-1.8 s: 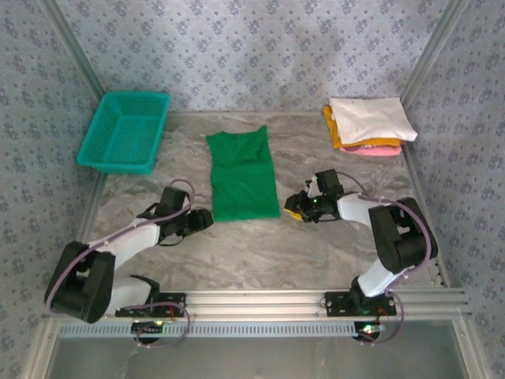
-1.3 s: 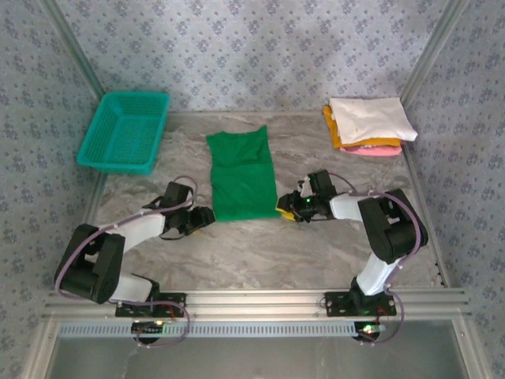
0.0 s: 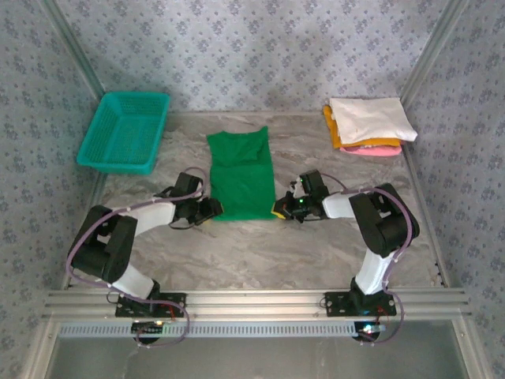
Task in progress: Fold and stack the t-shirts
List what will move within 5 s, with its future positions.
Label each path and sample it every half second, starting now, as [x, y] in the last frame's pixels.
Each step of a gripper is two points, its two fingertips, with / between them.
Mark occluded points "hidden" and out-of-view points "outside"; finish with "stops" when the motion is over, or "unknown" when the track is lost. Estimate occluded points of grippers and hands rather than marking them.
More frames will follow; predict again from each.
green t-shirt: [241, 175] [242, 175] [241, 177] [239, 179] [238, 180] [236, 195] [237, 182] [236, 166] [237, 169] [239, 175] [240, 178]
robot's left gripper: [212, 217]/[221, 212] [222, 211]/[222, 211] [219, 206]/[219, 205] [216, 218]/[216, 218] [215, 216]/[215, 216] [210, 239]/[210, 239] [210, 192]/[210, 192] [209, 161]/[209, 161] [212, 179]/[212, 179] [212, 211]/[212, 211] [209, 169]/[209, 169]
robot's right gripper: [272, 211]/[273, 211] [272, 211]/[273, 212] [273, 206]/[273, 206] [268, 214]/[269, 214] [268, 209]/[268, 209] [265, 240]/[266, 240] [263, 189]/[263, 189] [263, 163]/[264, 164] [270, 177]/[270, 177] [276, 209]/[277, 209] [271, 165]/[272, 166]

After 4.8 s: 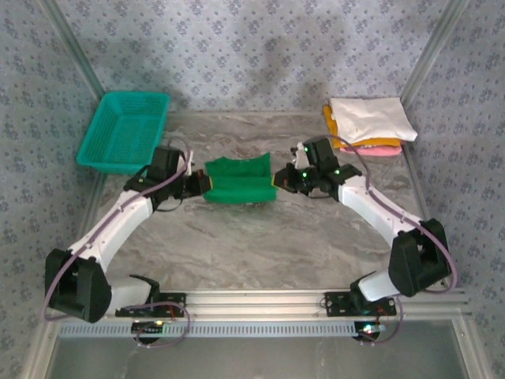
green t-shirt: [240, 179] [239, 177] [238, 170] [238, 169] [242, 171] [245, 178] [248, 191] [248, 190] [248, 190] [245, 188] [254, 179]
robot's left gripper: [210, 185]/[210, 185] [208, 164]/[208, 164] [193, 152]/[209, 147] [212, 157]/[222, 156] [222, 175]/[229, 174] [225, 186]/[233, 184] [224, 147]/[235, 146] [216, 181]/[226, 179] [215, 193]/[224, 192] [220, 191]/[224, 190] [217, 190]/[231, 188]
robot's right gripper: [273, 183]/[274, 183] [270, 159]/[270, 159] [270, 136]/[279, 143] [261, 155]/[261, 155] [249, 161]/[250, 161] [264, 184]/[264, 184] [277, 141]/[277, 141] [282, 183]/[296, 191] [268, 190]/[280, 198] [255, 185]/[262, 191] [259, 186]/[261, 187]

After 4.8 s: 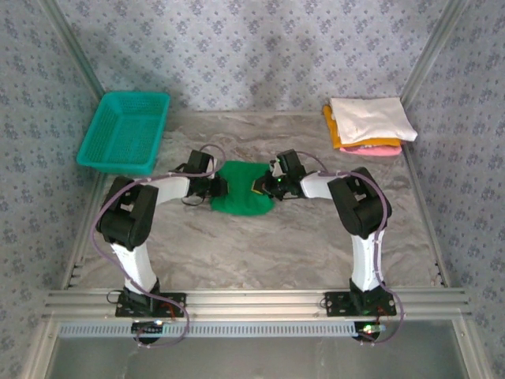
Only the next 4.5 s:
green t-shirt: [242, 188] [271, 167] [315, 141] [334, 118] [353, 115] [358, 117] [364, 118] stops
robot's left gripper: [220, 191]/[226, 190] [199, 178]/[218, 175] [207, 170]/[226, 171] [220, 164]/[239, 169] [223, 167]/[242, 171] [226, 160]/[245, 166] [202, 150]/[229, 157] [144, 180]/[174, 179] [137, 191]/[165, 187] [144, 178]/[171, 176]
robot's right gripper: [253, 189]/[254, 190] [282, 164]/[284, 164] [317, 132]/[319, 132] [336, 111]/[339, 110] [358, 107]/[360, 106] [378, 110]/[395, 104] [371, 102]/[402, 99] [335, 180]/[364, 181] [345, 183]/[372, 187] [338, 178]/[365, 179]

